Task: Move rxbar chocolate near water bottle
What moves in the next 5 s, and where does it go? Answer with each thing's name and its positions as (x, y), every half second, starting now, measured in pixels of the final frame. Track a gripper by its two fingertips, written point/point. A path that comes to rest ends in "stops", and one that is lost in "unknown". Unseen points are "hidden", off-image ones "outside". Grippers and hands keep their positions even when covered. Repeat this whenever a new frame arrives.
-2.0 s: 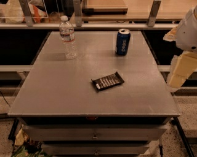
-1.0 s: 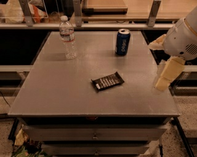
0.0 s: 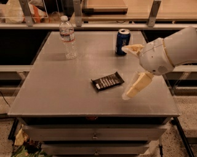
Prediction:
robot gripper: (122, 49)/(124, 98) (122, 46)/(122, 96) (123, 47)/(121, 95) (123, 47)/(119, 91) (120, 48)/(118, 87) (116, 54)/(116, 91) (112, 60)/(114, 94) (107, 65)/(109, 92) (106, 69)/(107, 89) (105, 72)/(106, 87) (106, 73)/(106, 87)

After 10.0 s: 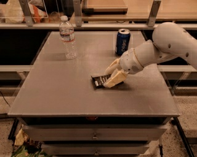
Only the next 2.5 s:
black rxbar chocolate bar: (107, 80) (105, 74) (101, 54) (98, 42) (96, 36) (96, 32)
robot gripper: (105, 73)/(105, 86) (103, 65)/(103, 80) (99, 43)/(96, 61) (94, 32)/(93, 50) (92, 26)/(91, 43) (91, 22)/(90, 40)

